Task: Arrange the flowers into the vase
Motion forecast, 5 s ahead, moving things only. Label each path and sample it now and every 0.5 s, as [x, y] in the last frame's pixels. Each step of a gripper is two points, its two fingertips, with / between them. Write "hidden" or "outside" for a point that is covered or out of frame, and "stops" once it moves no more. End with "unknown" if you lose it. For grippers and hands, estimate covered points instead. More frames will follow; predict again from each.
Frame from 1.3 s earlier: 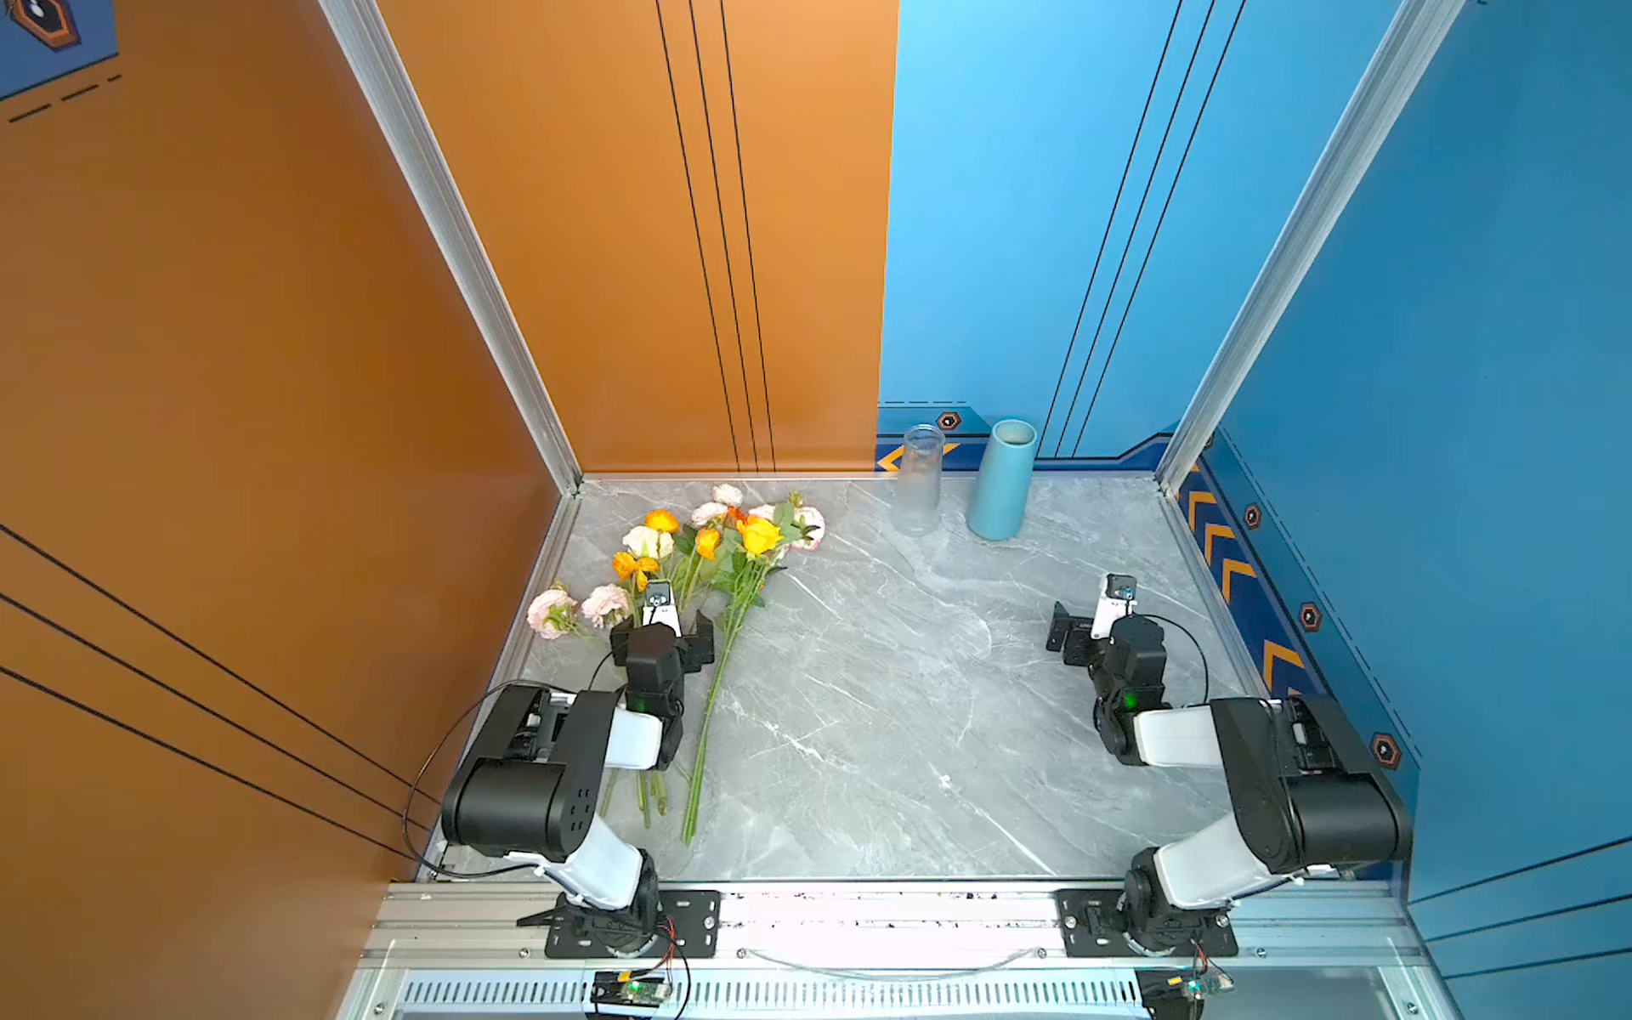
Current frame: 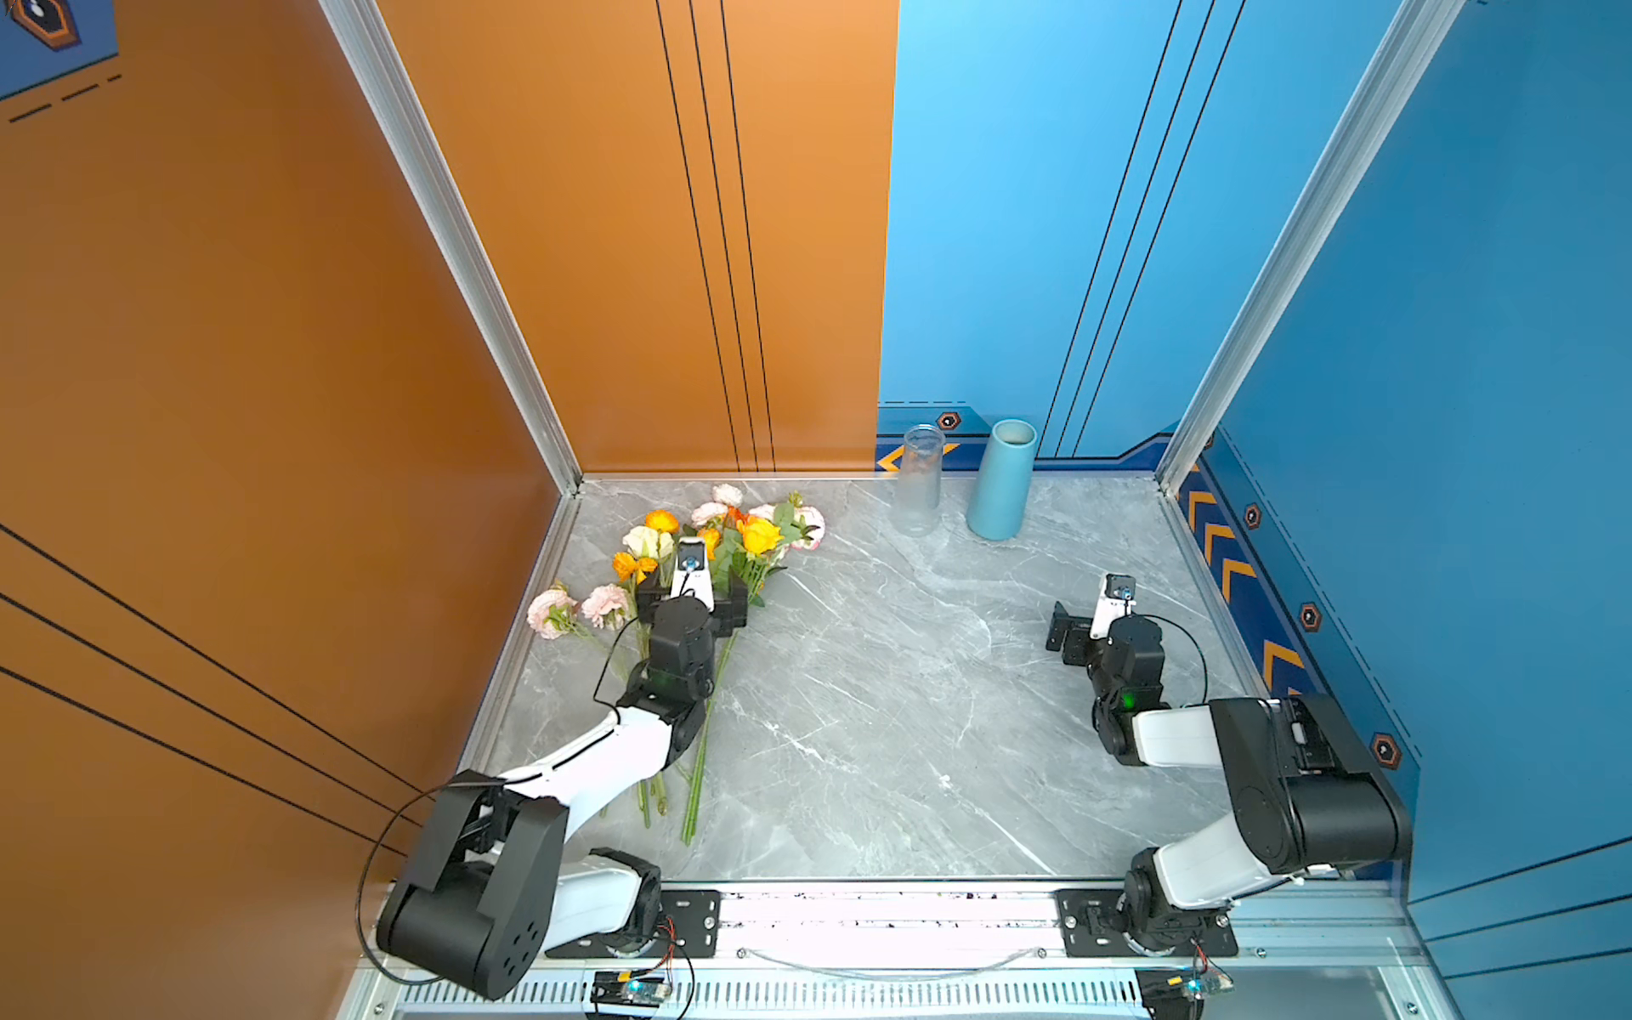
clear glass vase: [918, 479] [918, 479] [918, 479] [918, 479] [918, 479] [918, 479] [918, 479] [916, 482] [908, 507] [901, 569] [917, 630]
robot's left gripper: [662, 568]/[729, 569] [798, 504]/[861, 537] [750, 476]/[809, 494] [759, 486]/[812, 495] [768, 487]/[821, 498] [781, 490]/[832, 504] [785, 492]/[836, 506] [787, 493]/[838, 507] [786, 494]/[835, 506] [758, 480]/[806, 490] [803, 610]/[859, 649]
robot's right gripper: [1059, 605]/[1123, 612] [1058, 606]/[1123, 612] [1027, 518]/[1096, 513] [921, 469]/[981, 452] [899, 465]/[955, 449] [905, 447]/[961, 437] [902, 452]/[954, 443] [906, 445]/[942, 438] [890, 481]/[925, 469] [881, 550]/[921, 530] [905, 613]/[948, 591]

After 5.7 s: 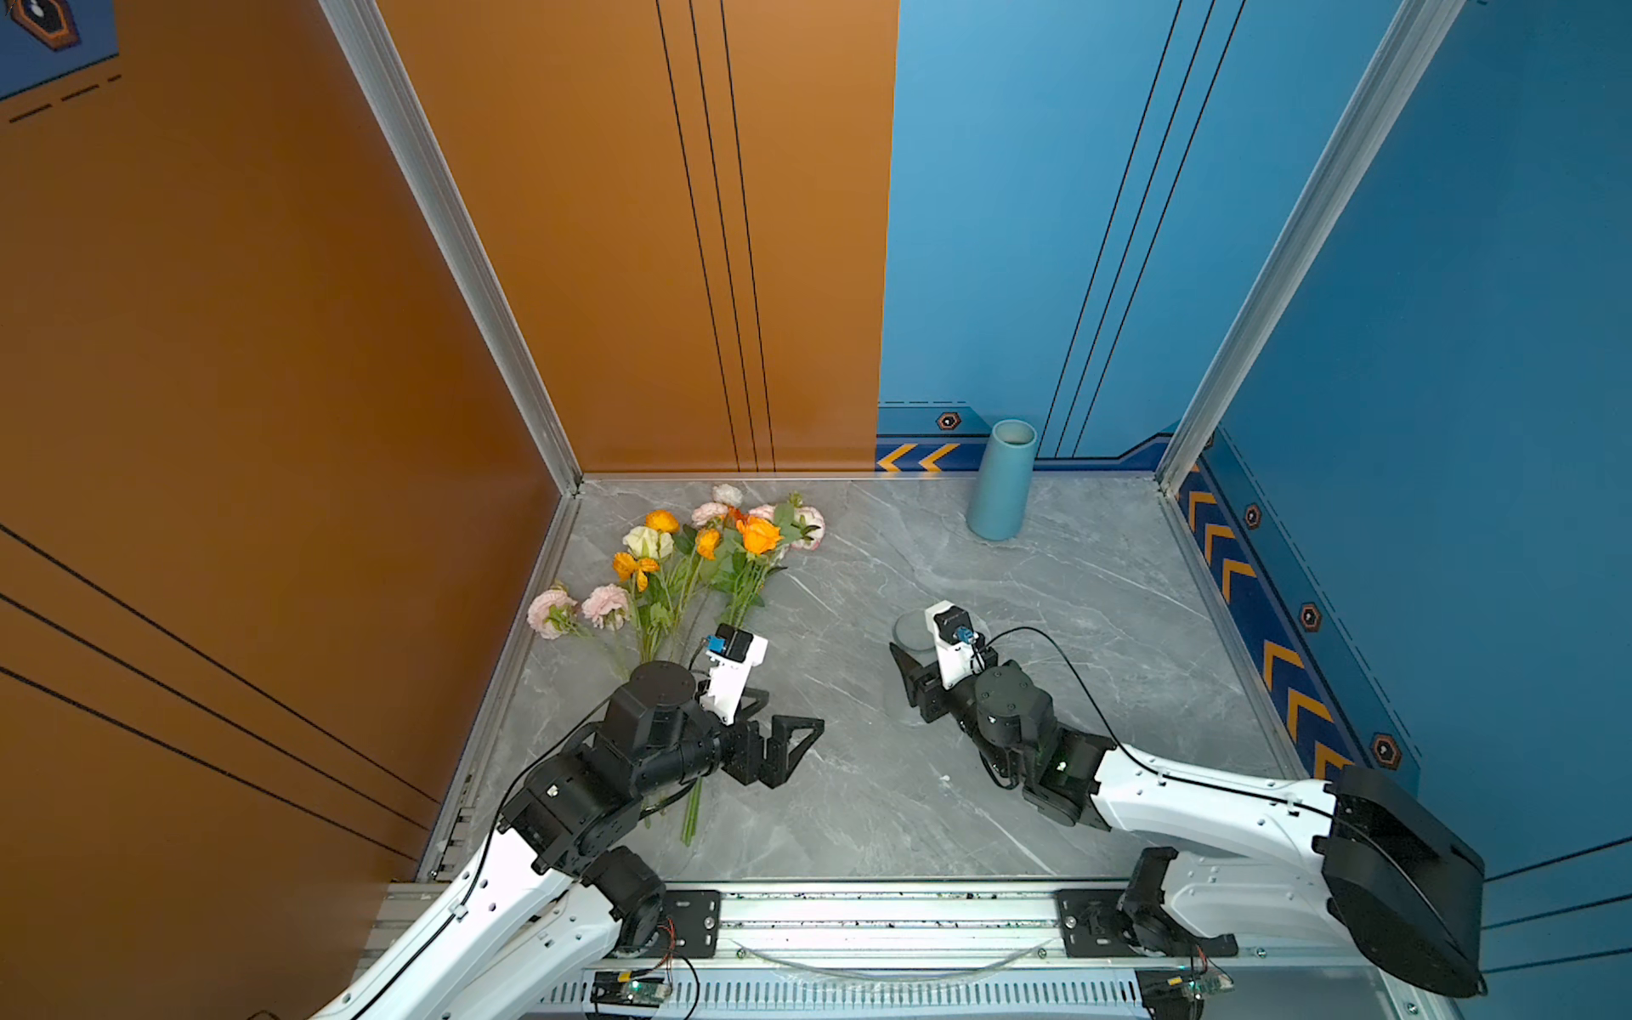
pink peony stem with bud: [589, 637] [589, 637] [589, 637] [589, 637] [589, 637] [589, 637] [589, 637] [587, 635] [575, 622] [559, 570] [637, 499]
robot's left gripper: [770, 699]/[822, 726] [769, 700]/[823, 723] [761, 681]/[820, 701] [675, 686]/[731, 672] [638, 696]/[668, 678] [611, 693]/[634, 677] [621, 689]/[638, 678] [624, 695]/[639, 685] [623, 688]/[626, 686] [601, 647]/[604, 645] [642, 598]/[647, 597]
robot's right gripper: [895, 644]/[936, 623] [889, 642]/[934, 622] [909, 637]/[974, 611] [928, 674]/[992, 624] [795, 776]/[828, 699] [782, 799]/[813, 722] [775, 798]/[805, 720] [777, 789]/[808, 715] [783, 792]/[812, 718] [801, 784]/[831, 706] [832, 762]/[869, 682]

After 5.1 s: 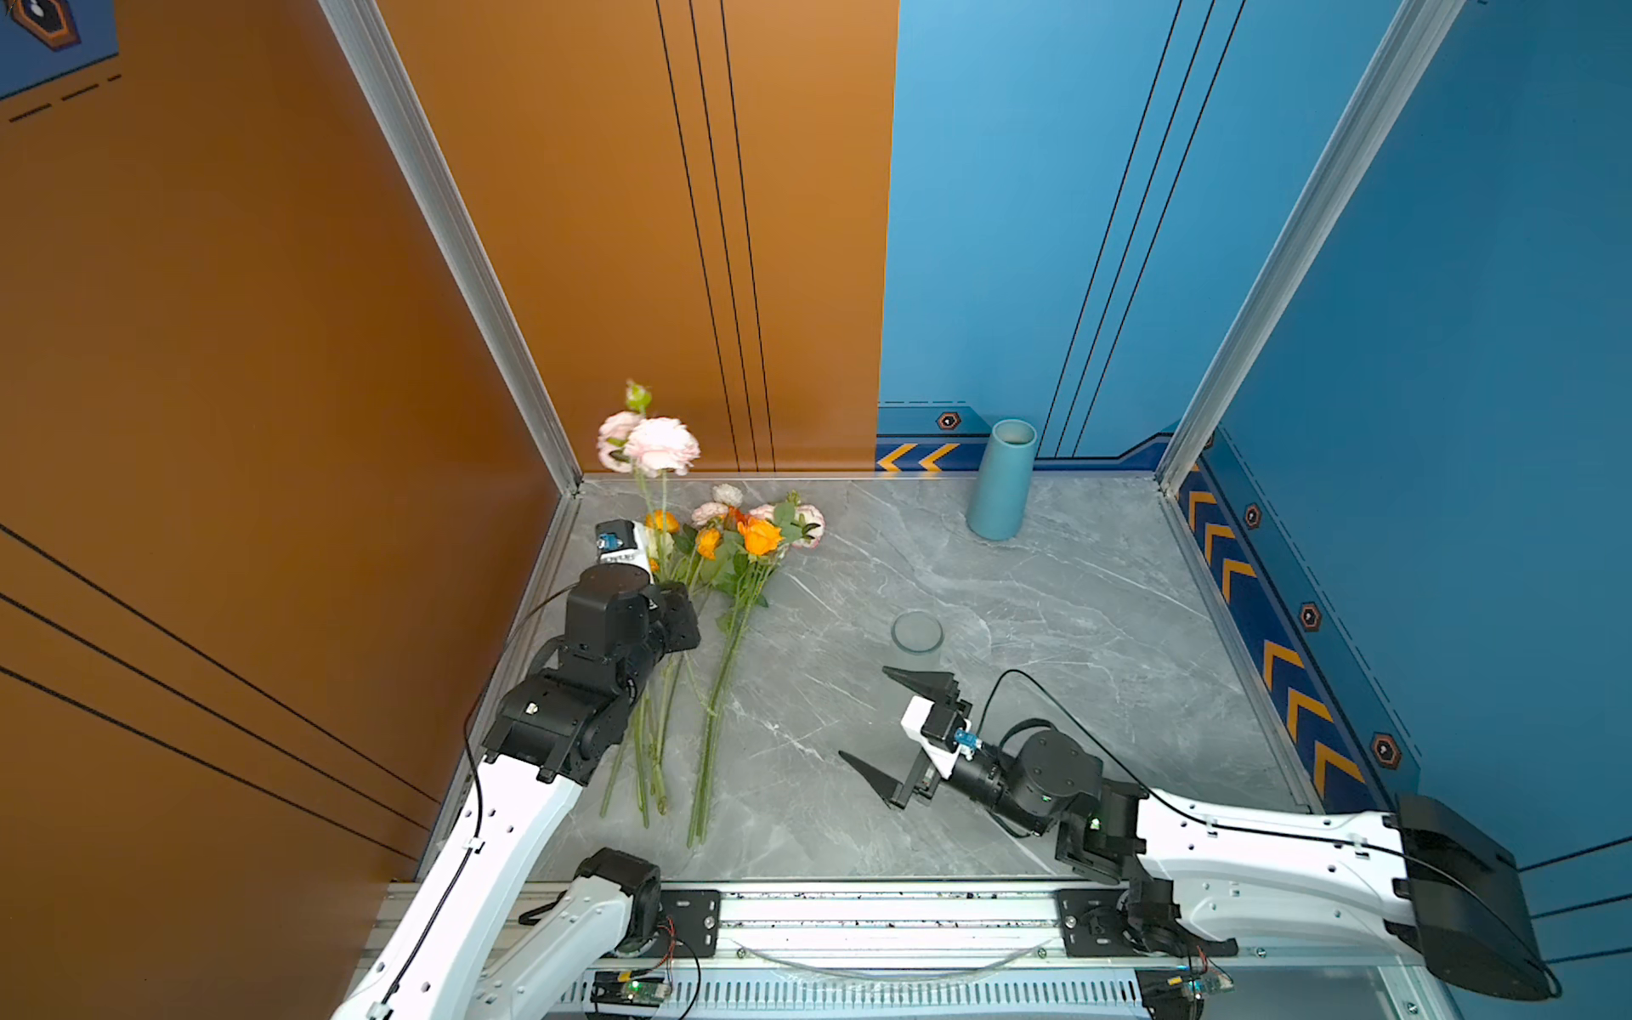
pink peony stem with bud: [650, 490] [890, 394] [1012, 413] [1002, 484] [977, 515] [961, 558] stops
robot's left gripper: [669, 587]/[674, 586] [910, 509]/[914, 511] [955, 514]/[959, 518] [939, 569]/[942, 572] [928, 596]/[931, 599] [916, 604]/[927, 612] [818, 574]/[853, 585] [651, 662]/[676, 656] [667, 666]/[690, 662] [663, 649]/[682, 646] [671, 632]/[675, 631]
robot's right gripper: [842, 751]/[884, 672] [976, 624]/[1040, 601] [975, 636]/[1033, 611] [959, 645]/[1014, 616] [944, 657]/[997, 623] [938, 662]/[990, 626] [914, 677]/[965, 631] [847, 755]/[879, 685] [829, 772]/[856, 699] [832, 764]/[860, 692] [833, 758]/[861, 689]

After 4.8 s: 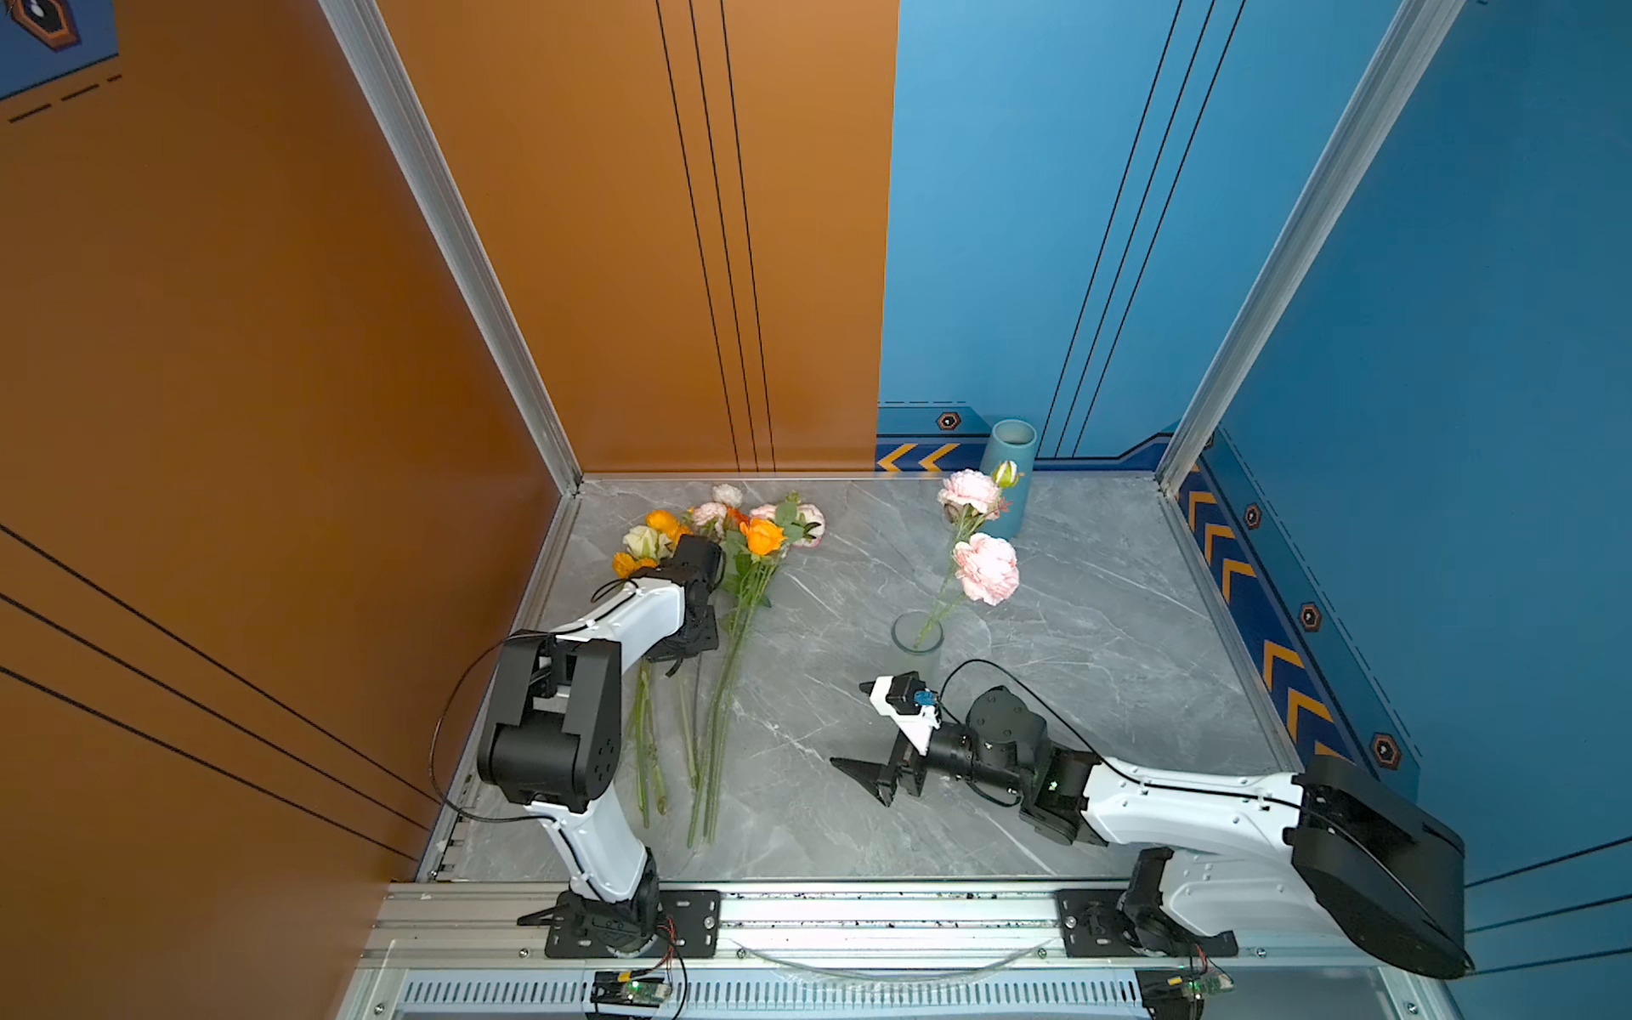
orange poppy stem: [683, 612] [659, 570] [752, 479] [859, 411] [936, 403] [965, 434] [960, 472] [950, 502] [931, 514] [908, 525] [907, 525]
robot's left gripper: [675, 648]/[678, 647] [660, 617]/[663, 616] [739, 542]/[743, 542] [847, 533]/[850, 534] [911, 523]/[915, 526] [933, 530]/[936, 532] [932, 570]/[936, 573] [928, 590]/[931, 592] [918, 598]/[929, 603] [889, 594]/[916, 606] [775, 593]/[817, 599]
robot's right gripper: [833, 759]/[860, 689] [835, 746]/[864, 680] [840, 740]/[868, 672] [881, 724]/[919, 654] [899, 698]/[946, 639] [913, 688]/[965, 637] [922, 676]/[976, 631] [918, 680]/[971, 634] [917, 681]/[969, 635] [915, 684]/[966, 637] [901, 704]/[948, 649]

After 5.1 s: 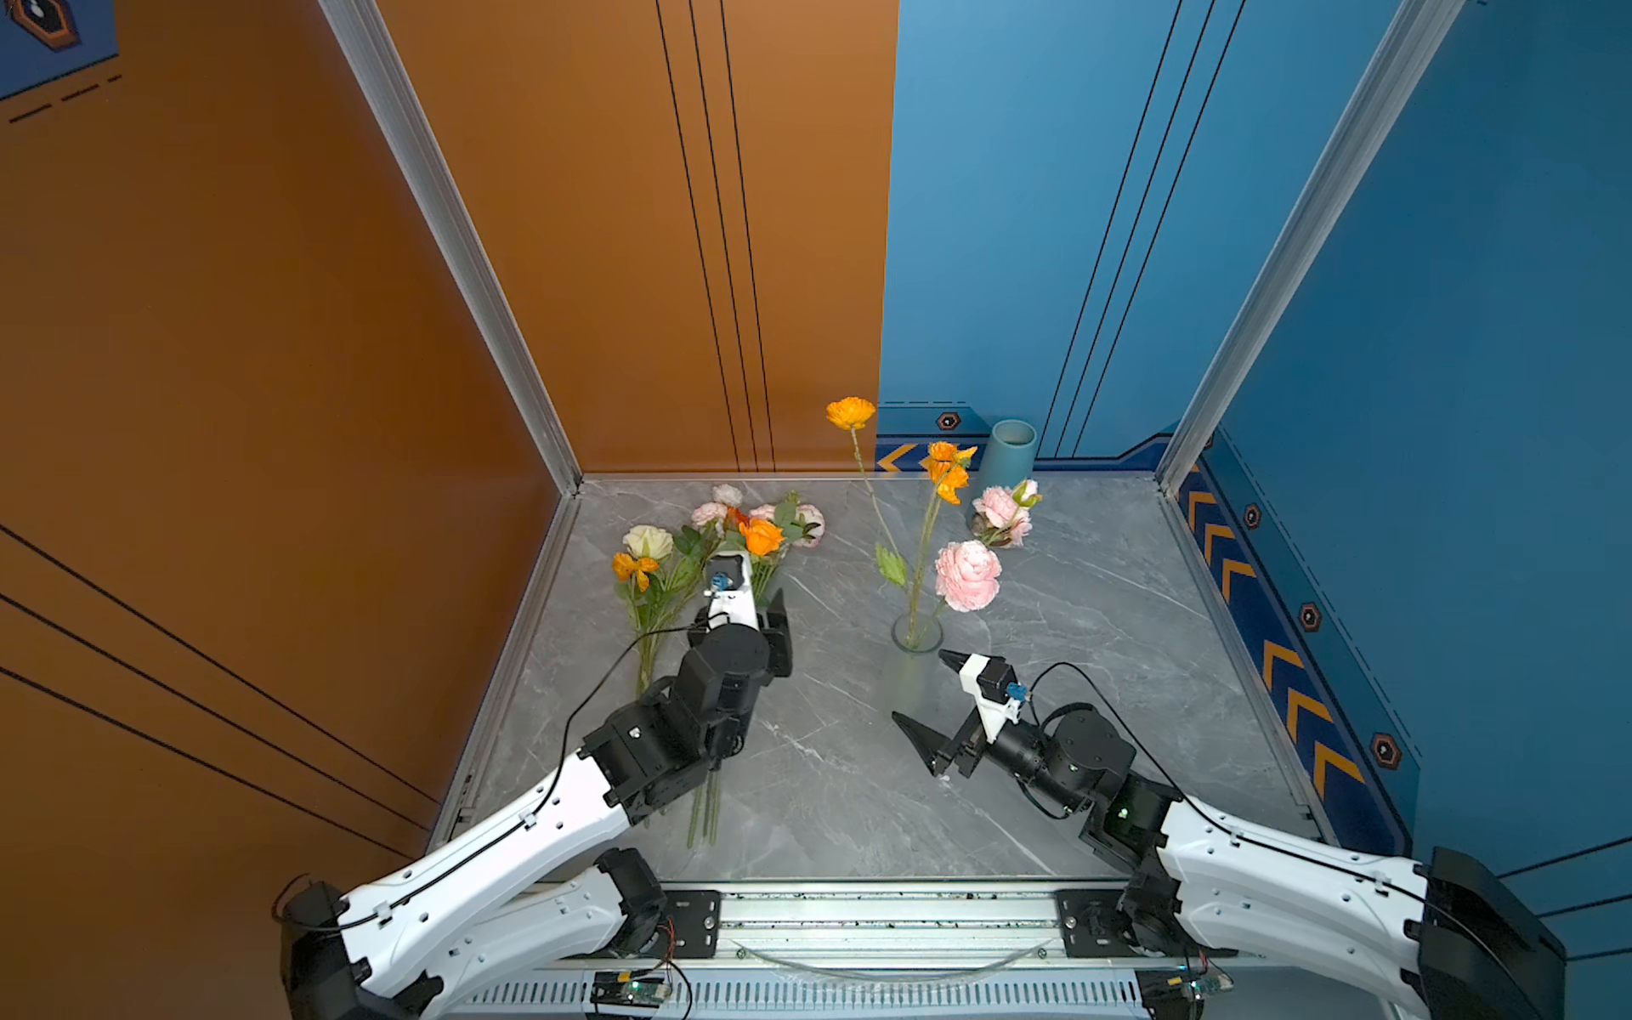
branching yellow-orange poppy stem: [645, 648] [645, 648] [645, 648] [647, 649] [649, 649] [650, 649] [648, 627] [657, 604] [669, 544] [676, 508] [739, 444]
orange rose stem: [734, 632] [734, 632] [734, 632] [734, 632] [734, 632] [735, 632] [738, 632] [747, 631] [764, 634] stops
robot's left gripper: [738, 593]/[780, 593] [652, 690]/[677, 679] [644, 709]/[662, 701] [644, 709]/[659, 703] [650, 709]/[658, 705] [654, 711]/[662, 707] [652, 689]/[655, 687] [667, 665]/[671, 664] [658, 612]/[662, 610] [665, 604]/[668, 603] [741, 567]/[744, 568]
robot's right gripper: [894, 714]/[939, 655] [844, 787]/[867, 709] [839, 793]/[859, 713] [840, 790]/[861, 711] [841, 787]/[862, 708] [841, 788]/[861, 709] [842, 784]/[863, 706] [846, 768]/[870, 692] [847, 767]/[871, 691] [847, 766]/[870, 690] [876, 752]/[904, 671]

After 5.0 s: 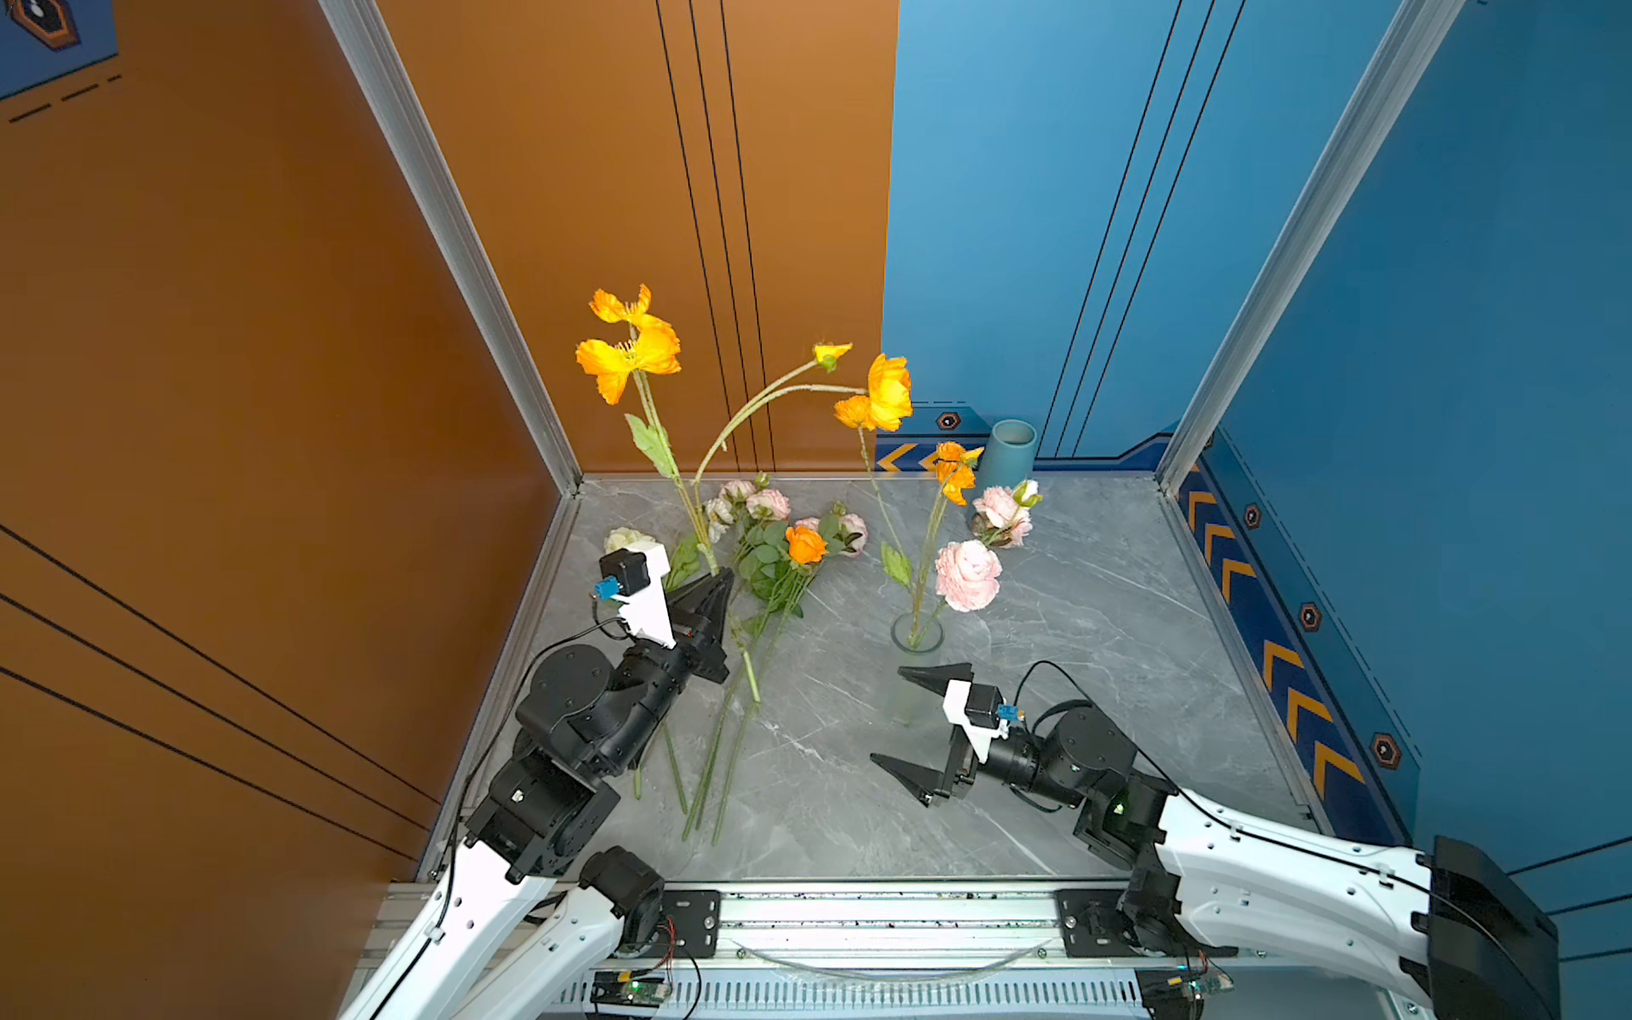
branching yellow-orange poppy stem: [722, 439] [980, 511] [1073, 532] [1058, 555] [1056, 563] [1056, 566] [1042, 626] [1045, 663] [1044, 689] [1009, 669] [940, 672]
robot's left gripper: [731, 572]/[735, 573] [929, 592]/[932, 596] [965, 569]/[968, 573] [965, 578]/[966, 582] [969, 577]/[971, 581] [969, 582]/[970, 586] [953, 615]/[955, 623] [946, 622]/[952, 644] [936, 602]/[953, 645] [895, 578]/[929, 637] [880, 594]/[912, 651]
robot's right gripper: [872, 754]/[899, 673] [965, 710]/[1012, 649] [971, 701]/[1017, 656] [949, 713]/[989, 664] [951, 711]/[990, 661] [951, 711]/[989, 661] [949, 711]/[988, 661] [949, 711]/[988, 661] [951, 699]/[995, 656] [956, 685]/[1003, 653] [962, 686]/[1007, 655]

